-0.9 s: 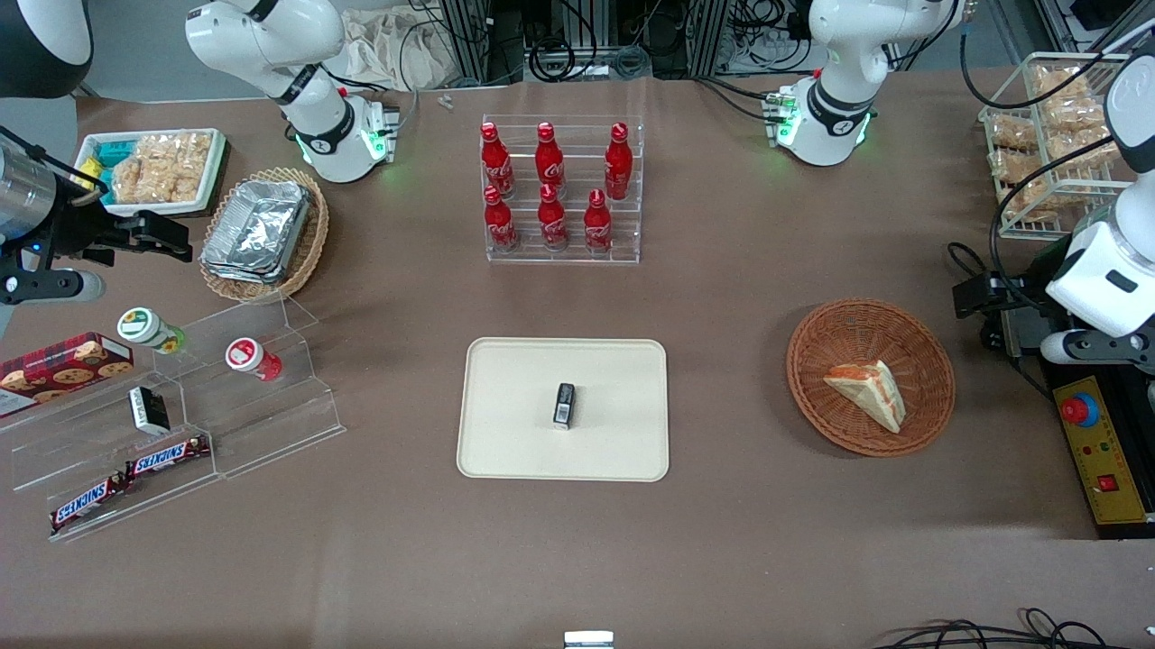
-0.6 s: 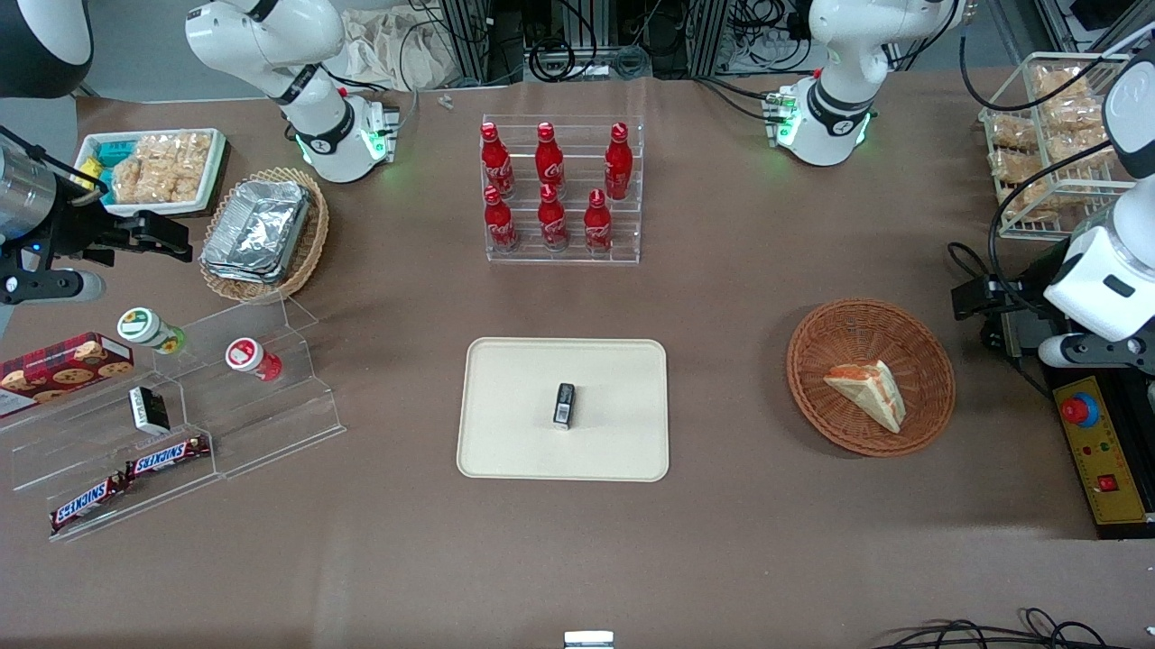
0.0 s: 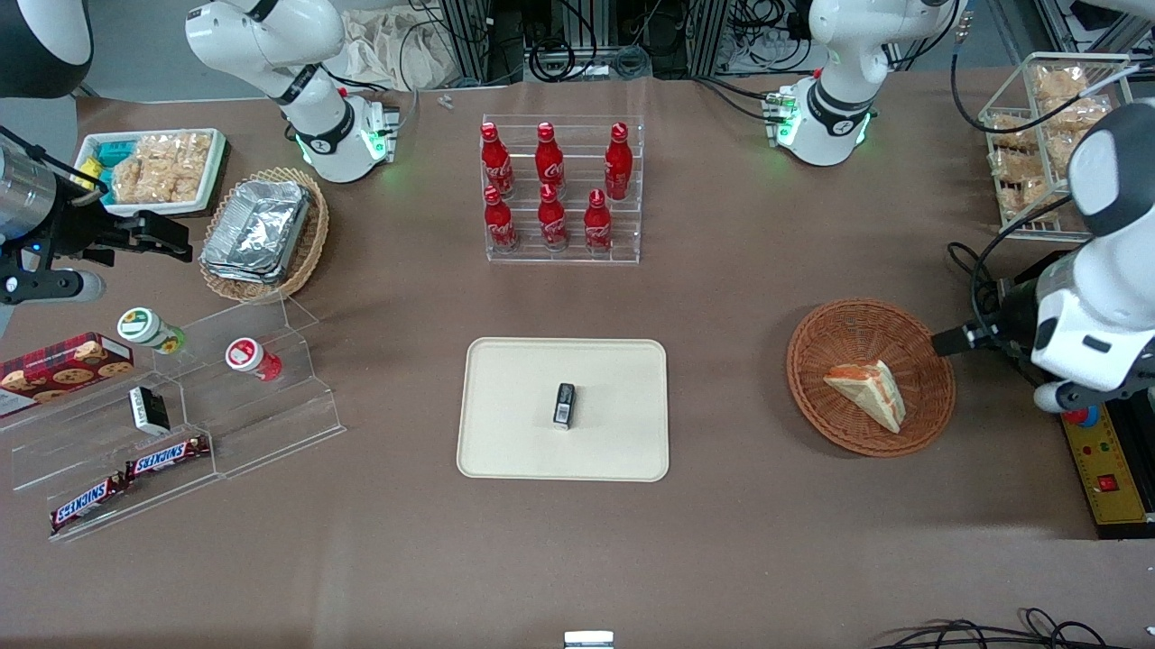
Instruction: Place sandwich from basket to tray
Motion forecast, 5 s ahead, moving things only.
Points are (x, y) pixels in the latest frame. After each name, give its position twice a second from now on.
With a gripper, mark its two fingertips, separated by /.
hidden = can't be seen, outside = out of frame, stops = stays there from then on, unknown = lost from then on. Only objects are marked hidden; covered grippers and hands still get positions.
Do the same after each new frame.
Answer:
wrapped triangular sandwich: (870, 391) (870, 391) (870, 391) (870, 391) (870, 391) (875, 392) (900, 395) (904, 381) (809, 379) (699, 403) hidden
gripper: (941, 357)/(1003, 336) (900, 391)/(945, 361) (880, 397)/(917, 362) (867, 402)/(900, 366) (862, 395)/(895, 360) (867, 392)/(884, 372) (891, 398)/(900, 388) (918, 374)/(927, 366) (801, 364)/(813, 360) (693, 389)/(705, 388) (647, 396)/(658, 395)

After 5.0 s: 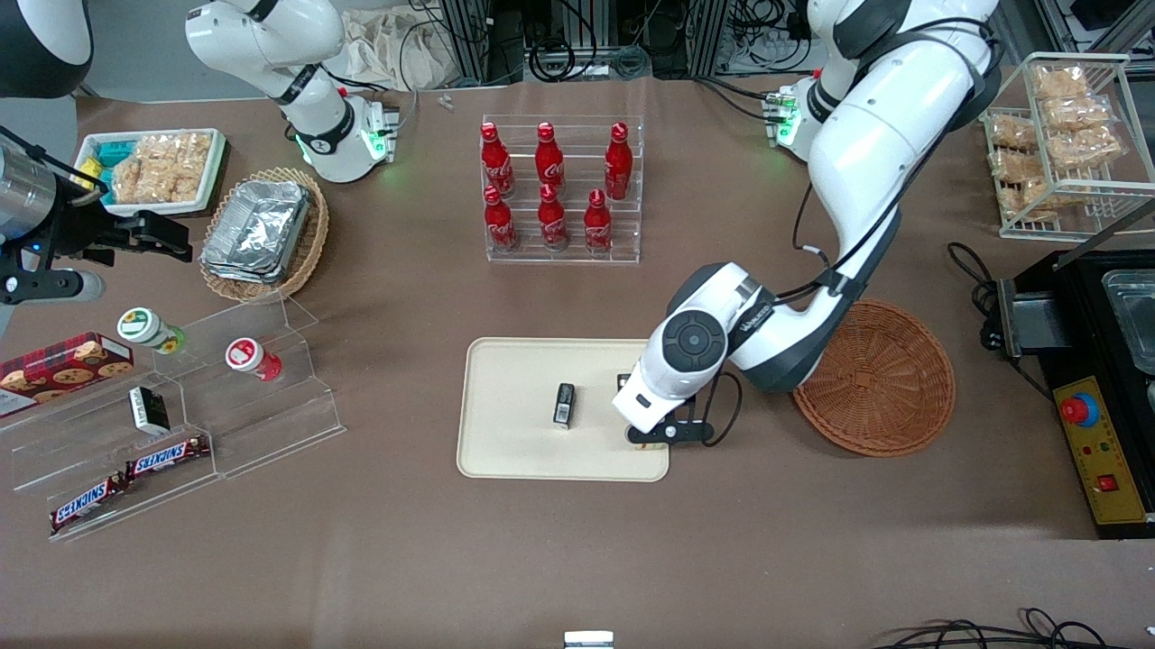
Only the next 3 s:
gripper: (646, 397)/(657, 397) (635, 408)/(644, 407) (626, 415)/(661, 411) (667, 422)/(722, 412) (799, 391)/(862, 378) (893, 333)/(957, 331) (906, 321)/(972, 321)

